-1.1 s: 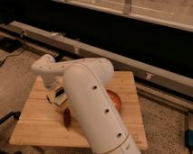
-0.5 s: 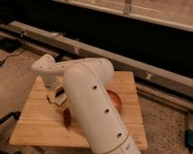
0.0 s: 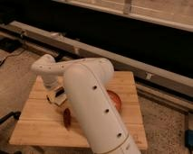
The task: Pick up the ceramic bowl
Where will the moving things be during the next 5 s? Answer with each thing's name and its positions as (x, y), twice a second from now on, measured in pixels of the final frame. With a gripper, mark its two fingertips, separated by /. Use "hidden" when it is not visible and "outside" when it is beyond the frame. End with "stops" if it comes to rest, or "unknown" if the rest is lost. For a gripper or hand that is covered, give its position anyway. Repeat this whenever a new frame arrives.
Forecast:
orange ceramic bowl: (106, 103) (106, 103) (106, 103) hidden (106, 103) (106, 103) (106, 103) (106, 103) (106, 103) (106, 103) (102, 103)
robot's right gripper: (52, 104)/(58, 89) (52, 104)/(58, 89) (52, 104)/(58, 89) (53, 104)/(58, 89) (62, 101)/(67, 85) (75, 104)/(81, 88) (86, 102)/(93, 88) (90, 100)/(96, 88) (93, 100)/(98, 88) (93, 102)/(97, 91) (93, 98)/(94, 94)

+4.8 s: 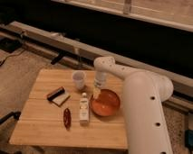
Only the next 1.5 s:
orange ceramic bowl: (105, 102) (97, 103) (90, 101) (91, 91)
white drink bottle: (84, 109) (78, 108) (71, 108) (71, 108)
dark red chili pepper: (67, 119) (67, 119) (61, 120) (61, 120)
robot's right gripper: (93, 101)/(96, 93) (93, 95)/(93, 94) (91, 91)/(91, 91) (92, 80)/(92, 79)

